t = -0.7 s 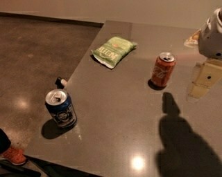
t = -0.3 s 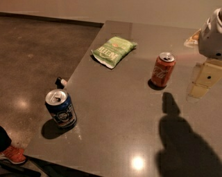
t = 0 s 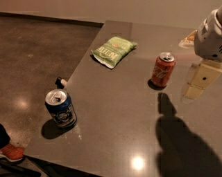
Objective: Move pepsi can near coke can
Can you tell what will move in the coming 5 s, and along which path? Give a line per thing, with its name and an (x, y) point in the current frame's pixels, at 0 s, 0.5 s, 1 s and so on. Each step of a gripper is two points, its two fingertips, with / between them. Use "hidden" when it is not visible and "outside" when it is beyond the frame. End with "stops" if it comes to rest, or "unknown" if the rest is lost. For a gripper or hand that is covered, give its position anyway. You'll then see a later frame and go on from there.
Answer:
blue pepsi can: (61, 109) (61, 109) (61, 109) (61, 109) (61, 109) (61, 109) (60, 110) (58, 111) (69, 98) (88, 80) (115, 70)
robot gripper: (180, 45)/(186, 102) (158, 52)/(163, 110) (135, 63)/(137, 122) (112, 74)/(111, 133) (93, 81)/(89, 141) (77, 84)/(70, 145) (64, 88)/(56, 139) (54, 92)/(44, 129) (65, 81)/(55, 110) (84, 62)/(75, 89) (113, 53)/(102, 76)

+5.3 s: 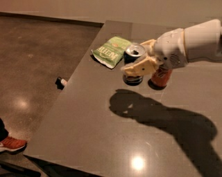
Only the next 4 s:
blue pepsi can: (134, 65) (159, 66) (174, 71) (177, 73) (180, 76) (181, 78) (180, 80) (178, 81) (178, 81)
robot gripper: (134, 48)/(121, 69) (161, 51)/(146, 70) (177, 55)/(161, 74) (180, 58)/(164, 76) (183, 60)/(167, 79) (185, 63)/(168, 81) (184, 66)/(167, 83) (182, 66)/(166, 84) (181, 65)/(164, 85)

